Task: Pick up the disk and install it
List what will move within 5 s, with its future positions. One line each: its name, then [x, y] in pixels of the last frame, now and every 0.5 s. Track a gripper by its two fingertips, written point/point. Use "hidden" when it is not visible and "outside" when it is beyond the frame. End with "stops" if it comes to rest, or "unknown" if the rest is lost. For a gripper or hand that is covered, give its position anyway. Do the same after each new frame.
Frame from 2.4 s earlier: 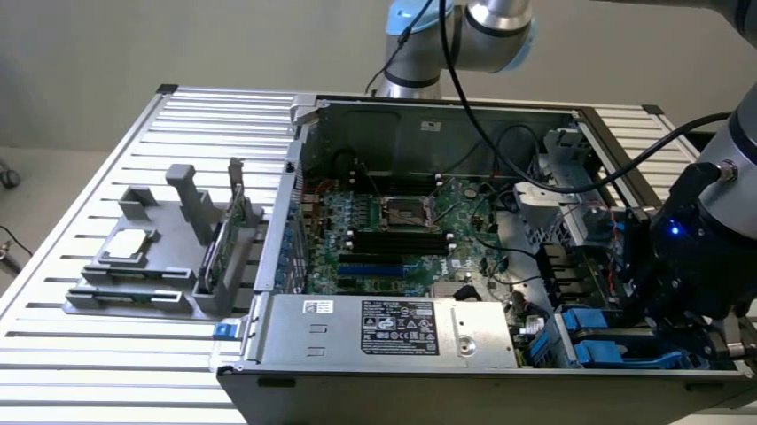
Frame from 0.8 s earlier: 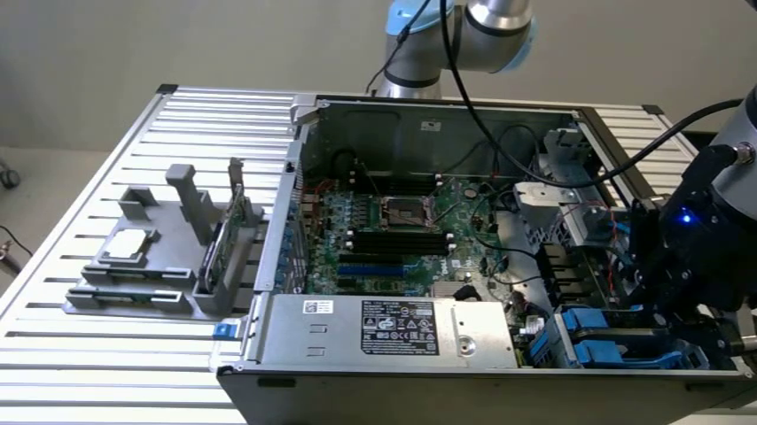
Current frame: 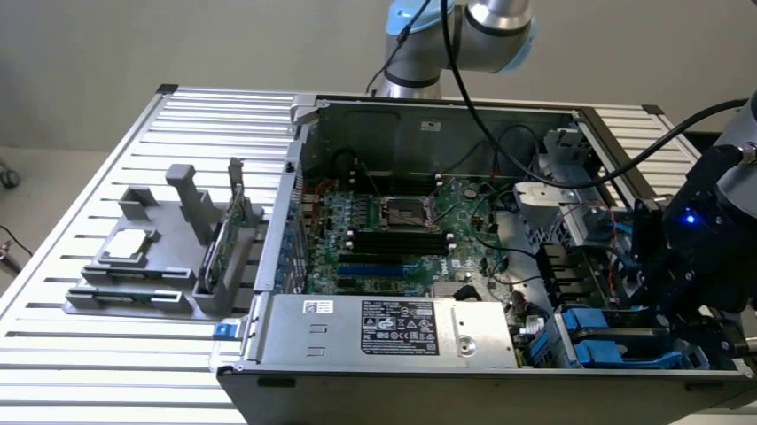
gripper: [648, 324]/[639, 308] [651, 326]/[643, 309] [654, 326]/[646, 310] [655, 326]/[647, 310] [656, 326]/[647, 310] [653, 321]/[650, 314] [652, 320]/[649, 313] [648, 319]/[644, 312] [643, 318]/[639, 311] [639, 313]/[636, 306] [636, 308]/[633, 302]

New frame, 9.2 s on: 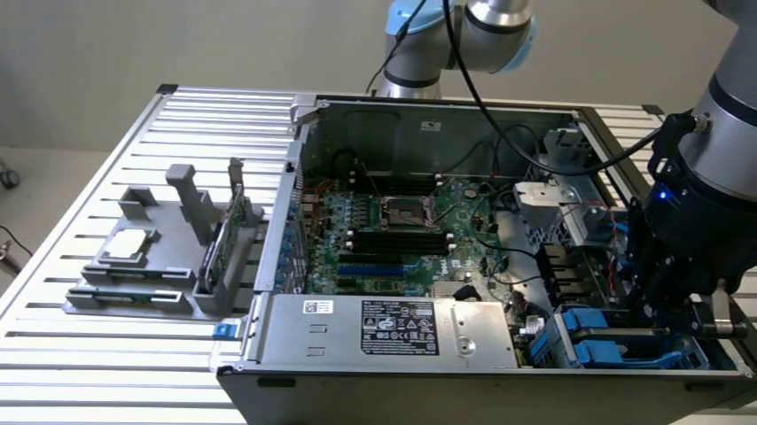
gripper: [638, 319]/[635, 313] [638, 320]/[635, 313] [638, 320]/[635, 313] [638, 320]/[635, 313] [638, 319]/[635, 313] [636, 319]/[634, 313] [635, 319]/[632, 313] [638, 322]/[633, 308] [646, 315]/[641, 300] [641, 312]/[635, 298] [624, 312]/[618, 298]

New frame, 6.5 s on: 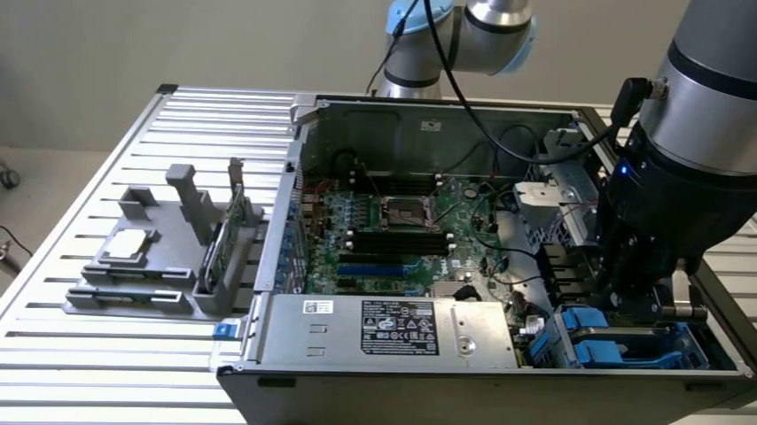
gripper: [607, 311]/[602, 297] [607, 311]/[602, 297] [606, 309]/[602, 295] [610, 302]/[605, 288] [622, 294]/[617, 280] [627, 293]/[622, 279] [631, 292]/[626, 277] [633, 289]/[628, 275] [634, 286]/[628, 271] [633, 281]/[628, 268] [631, 280]/[626, 266]

